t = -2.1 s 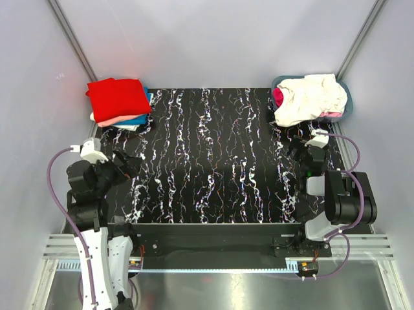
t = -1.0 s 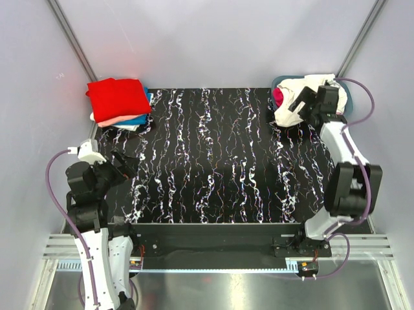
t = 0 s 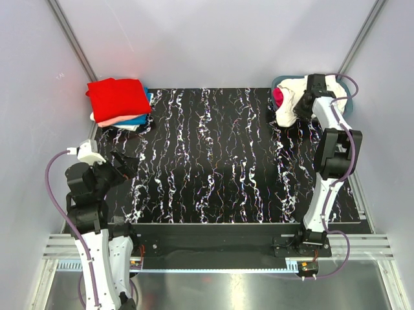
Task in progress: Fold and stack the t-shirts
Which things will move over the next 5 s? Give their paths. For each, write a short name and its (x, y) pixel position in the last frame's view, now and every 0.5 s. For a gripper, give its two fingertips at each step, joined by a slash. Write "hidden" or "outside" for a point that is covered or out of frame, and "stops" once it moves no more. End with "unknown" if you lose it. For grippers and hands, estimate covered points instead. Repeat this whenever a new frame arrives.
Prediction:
cream t-shirt: (308, 98) (295, 100) (252, 140) (241, 151) (241, 151) (241, 151) (230, 151) (217, 151) (206, 152) (208, 161) (211, 170)
robot's left gripper: (117, 166)/(137, 158) (117, 166)/(137, 158) (117, 167)/(137, 158) (137, 169)/(155, 166) (183, 195)/(203, 198) (203, 205)/(220, 209) (221, 209)/(221, 209) (161, 159)/(161, 159) (143, 176)/(143, 176) stops
robot's right gripper: (296, 116)/(296, 116) (291, 101)/(291, 101) (236, 115)/(254, 123) (259, 148)/(279, 157) (262, 159)/(281, 169) (263, 169)/(282, 178) (263, 168)/(282, 177) (263, 167)/(283, 176) (258, 170)/(275, 181) (248, 151)/(262, 159) (260, 165)/(260, 165)

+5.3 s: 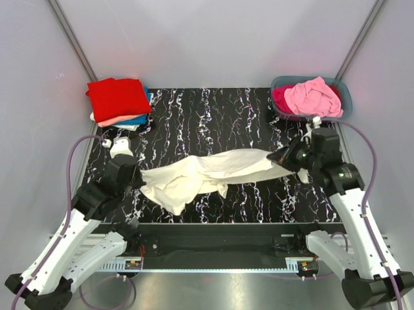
cream t-shirt: (212, 174) (219, 176) (219, 176) (219, 176) (219, 176) (200, 174) (202, 191) (207, 210) (215, 185) (221, 162) (221, 162)
robot's left gripper: (140, 173)/(140, 173) (139, 173)/(139, 173) (139, 173)/(139, 173) (139, 173)/(139, 173) (139, 172)/(139, 172) (127, 163)/(127, 163) (77, 164)/(77, 164) (26, 183)/(26, 183) (135, 74)/(136, 74) (141, 130)/(162, 128) (149, 163)/(170, 159)
robot's right gripper: (268, 157)/(268, 157) (259, 129)/(274, 142) (253, 132)/(264, 141) (245, 139)/(254, 146) (246, 141)/(246, 141) (257, 126)/(257, 126) (315, 152)/(315, 152) (365, 166)/(365, 166) (287, 84)/(287, 84) (266, 116)/(286, 124) (248, 145)/(267, 152)

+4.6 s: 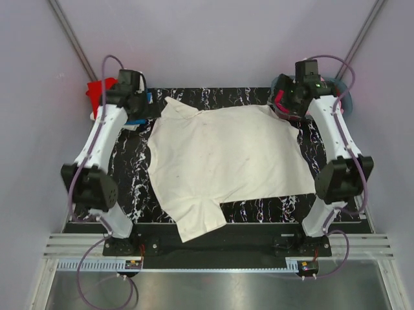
cream t-shirt: (221, 162) (221, 162) (221, 163) (223, 171) stops
robot's left gripper: (135, 121)/(158, 117) (157, 176)/(176, 172) (171, 186)/(189, 181) (153, 190)/(173, 183) (149, 171)/(167, 166) (171, 185)/(179, 183) (175, 184)/(181, 181) stops
robot's right gripper: (268, 105)/(288, 114) (246, 154)/(265, 159) (248, 172)/(267, 178) (245, 193)/(264, 201) (232, 130)/(251, 135) (192, 120)/(202, 120) (183, 119)/(195, 120) (189, 120)/(199, 120) (193, 120)/(198, 120) (196, 123)/(196, 123) (202, 115)/(202, 115)

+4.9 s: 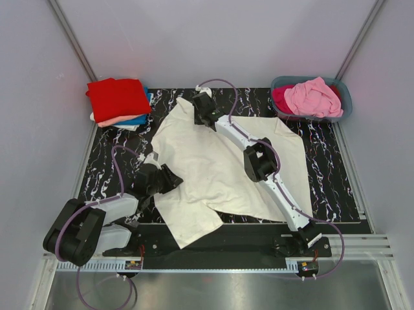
cream t-shirt: (224, 170) (225, 169) (226, 169) (226, 169) (221, 171) (215, 174) stops
robot's left gripper: (177, 182)/(182, 179) (177, 181)/(182, 179) (178, 180)/(182, 178) (180, 172)/(191, 169) (186, 183)/(198, 180) (152, 196)/(165, 189) (157, 194)/(167, 189) (162, 190)/(171, 186) stops
robot's right gripper: (199, 119)/(199, 119) (223, 89)/(233, 91) (227, 91)/(244, 95) (254, 134)/(275, 140) (242, 180)/(261, 183) (221, 189)/(238, 192) (255, 144)/(267, 146) (263, 145)/(270, 146) (266, 145)/(273, 146) (273, 145)/(273, 145) (286, 138)/(290, 139)

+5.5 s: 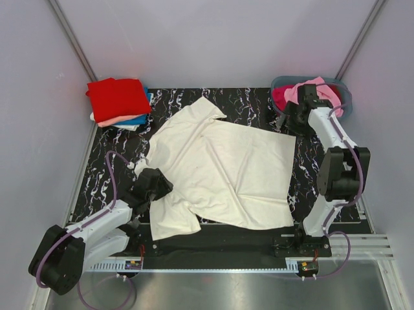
cream t-shirt: (215, 172) (214, 171) (218, 171) (217, 168) (211, 165) stops
robot's left gripper: (163, 189)/(171, 185) (157, 174)/(173, 167) (172, 127)/(188, 122) (168, 122)/(182, 116) (150, 123)/(165, 113) (145, 148)/(166, 138) (149, 218)/(168, 211) (151, 231)/(172, 231) (157, 233)/(176, 233) (167, 234)/(172, 234) (168, 234)/(168, 234)
robot's right gripper: (280, 129)/(298, 138) (259, 140)/(276, 148) (264, 133)/(282, 139) (268, 127)/(286, 132) (268, 127)/(286, 132) (261, 138)/(281, 144) (238, 185)/(259, 187) (237, 183)/(258, 185) (240, 185)/(261, 187) (242, 189)/(263, 191) (263, 183)/(283, 193)

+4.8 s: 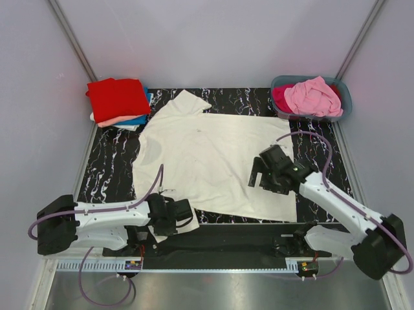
cream t-shirt: (210, 164) (210, 164) (210, 164) (210, 164) (210, 164) (211, 160) (213, 155) (212, 149) (213, 147) stops
robot's left gripper: (168, 234)/(168, 234) (168, 234)/(168, 234) (168, 233)/(168, 233) (168, 233)/(168, 233) (168, 233)/(168, 233) (172, 214)/(172, 214) (169, 179)/(169, 179) (162, 153)/(162, 153) (167, 144)/(167, 144) (171, 139)/(171, 139) (170, 137)/(170, 137)
robot's right gripper: (251, 184)/(273, 190) (278, 191)/(290, 210) (272, 207)/(281, 224) (277, 208)/(281, 214) (278, 210)/(278, 210) (280, 198)/(280, 198) (279, 186)/(279, 186) (279, 169)/(279, 169) (281, 164)/(281, 164) stops

